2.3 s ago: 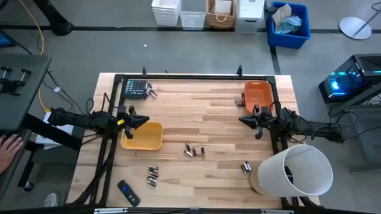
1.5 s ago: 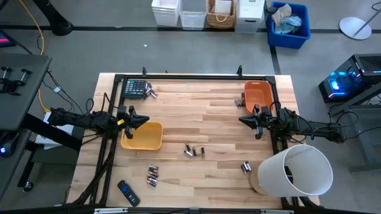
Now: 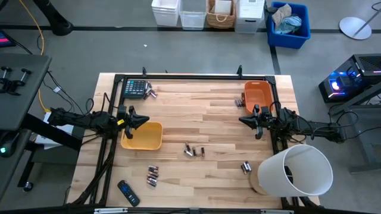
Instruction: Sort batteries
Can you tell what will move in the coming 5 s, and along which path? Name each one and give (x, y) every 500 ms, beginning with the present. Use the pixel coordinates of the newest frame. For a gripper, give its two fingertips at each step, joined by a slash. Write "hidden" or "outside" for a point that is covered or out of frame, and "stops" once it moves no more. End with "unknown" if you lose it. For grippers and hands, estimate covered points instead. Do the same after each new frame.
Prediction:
black battery: (188, 147) (188, 147) (188, 147) (188, 147) (188, 147) (188, 147) hidden hidden hidden hidden (149, 130)
robot's left gripper: (149, 119)/(149, 119) (139, 99)/(139, 99) (154, 107)/(154, 107) (177, 105)/(177, 106) (185, 124)/(184, 129) (190, 142)/(185, 147) (191, 141)/(185, 147) (186, 143)/(185, 144) (163, 126)/(163, 127) (144, 141)/(143, 146) (153, 162)/(147, 171)
robot's right gripper: (239, 119)/(239, 119) (239, 119)/(239, 119) (239, 119)/(239, 119) (250, 96)/(250, 96) (242, 102)/(242, 102) (231, 96)/(231, 96) (230, 95)/(230, 95) (230, 95)/(230, 95) (222, 97)/(222, 97) (213, 97)/(213, 96) (213, 97)/(214, 95)

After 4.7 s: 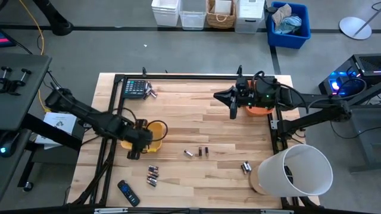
silver battery: (154, 168) (154, 168) hidden hidden hidden (155, 163) (157, 157) (158, 152) stops
black battery: (153, 171) (153, 171) hidden hidden hidden (155, 167) (156, 163) (157, 158) (158, 154) stops
black and silver battery: (153, 174) (153, 174) hidden hidden hidden (155, 171) (156, 167) (158, 162) (159, 157) stops
silver battery: (152, 177) (152, 177) hidden hidden hidden hidden (154, 169) (155, 167) (156, 162) stops
black battery: (151, 184) (151, 184) hidden hidden hidden hidden hidden hidden (154, 146) stops
robot's left gripper: (148, 140)/(146, 149) (154, 179)/(148, 188) (153, 184)/(148, 192) (153, 184)/(149, 192) (152, 184)/(148, 192) (147, 191)/(146, 192) (150, 135)/(150, 136) (150, 117)/(153, 126) (150, 89)/(155, 95) (158, 85)/(156, 92) (156, 89)/(155, 93)
robot's right gripper: (213, 96)/(214, 95) (213, 100)/(213, 99) (213, 106)/(213, 105) (213, 111)/(213, 109) (213, 112)/(213, 110) (213, 112)/(213, 110) (213, 112)/(213, 110) (213, 107)/(214, 105) (216, 83)/(217, 82) (218, 76)/(219, 75) (218, 79)/(219, 78)

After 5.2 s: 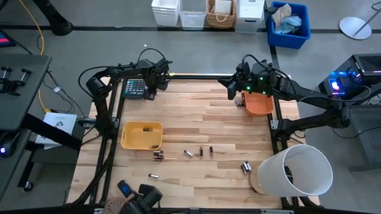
robot's left gripper: (155, 89)/(154, 93) (156, 90)/(155, 94) (156, 91)/(155, 94) (166, 82)/(167, 83) (152, 123)/(152, 125) (149, 133)/(149, 138) (190, 118)/(186, 127) (208, 147)/(202, 151) (206, 150)/(200, 154) (198, 154)/(197, 154) (189, 124)/(189, 125)
robot's right gripper: (218, 80)/(219, 79) (218, 81)/(219, 79) (218, 81)/(219, 80) (218, 81)/(219, 80) (218, 81)/(219, 80) (218, 81)/(219, 79) (217, 90)/(218, 89) (227, 85)/(227, 84) stops

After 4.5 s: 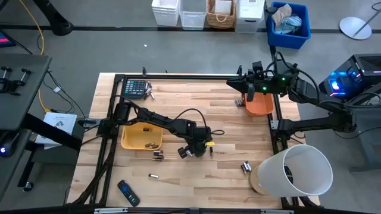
silver battery: (189, 153) (189, 153) (189, 153) (189, 153) (189, 153) (189, 153) hidden hidden hidden hidden (255, 108)
robot's left gripper: (198, 154)/(197, 154) (189, 124)/(189, 125) (156, 123)/(156, 124) (146, 130)/(147, 135) (145, 126)/(149, 135) (145, 126)/(148, 135) (146, 125)/(148, 134) (146, 124)/(149, 133) (146, 123)/(150, 131) (147, 122)/(151, 130) (147, 119)/(152, 126)
robot's right gripper: (226, 82)/(227, 81) (226, 83)/(227, 81) (218, 89)/(219, 88) (206, 111)/(206, 109) (208, 148)/(209, 143) (192, 154)/(192, 147) (188, 156)/(189, 151) (200, 122)/(201, 121) (252, 96)/(253, 96) (250, 102)/(258, 101) (233, 93)/(240, 91)

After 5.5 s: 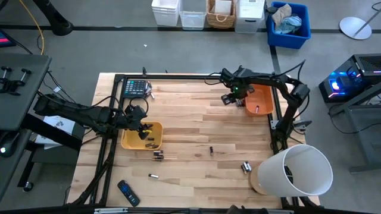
silver battery: (237, 103) (237, 103) (237, 103) (237, 104) (238, 105) hidden hidden hidden hidden hidden (251, 108)
robot's right gripper: (234, 102)/(238, 100) (236, 105)/(240, 102) (233, 104)/(237, 102) (233, 106)/(237, 104) (231, 110)/(233, 109) (233, 94)/(234, 93) (255, 102)/(258, 101) (234, 104)/(240, 101) (248, 162)/(252, 156) (246, 167)/(251, 163) (246, 165)/(252, 161)

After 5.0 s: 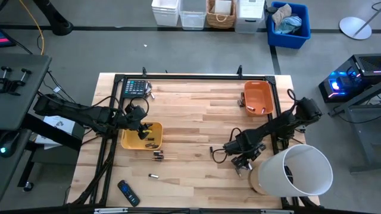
silver battery: (251, 108) (251, 108) hidden (251, 108) (255, 103) (259, 98) stops
black and silver battery: (240, 103) (240, 103) hidden (240, 103) (235, 105) (230, 106) (226, 107) (223, 108) stops
black battery: (242, 103) (242, 103) hidden (242, 103) (240, 104) (237, 105) (235, 106) (234, 106) stops
silver battery: (249, 166) (249, 166) (243, 166) (244, 164) (245, 163) (245, 161) (245, 160) hidden hidden hidden (256, 96)
robot's right gripper: (246, 165)/(252, 161) (248, 165)/(249, 164) (231, 118)/(233, 118) (254, 97)/(256, 96) (234, 96)/(240, 96) (224, 127)/(228, 124) (241, 157)/(245, 153) (245, 165)/(247, 162) (236, 151)/(236, 150) (242, 97)/(243, 96) (247, 97)/(254, 95)

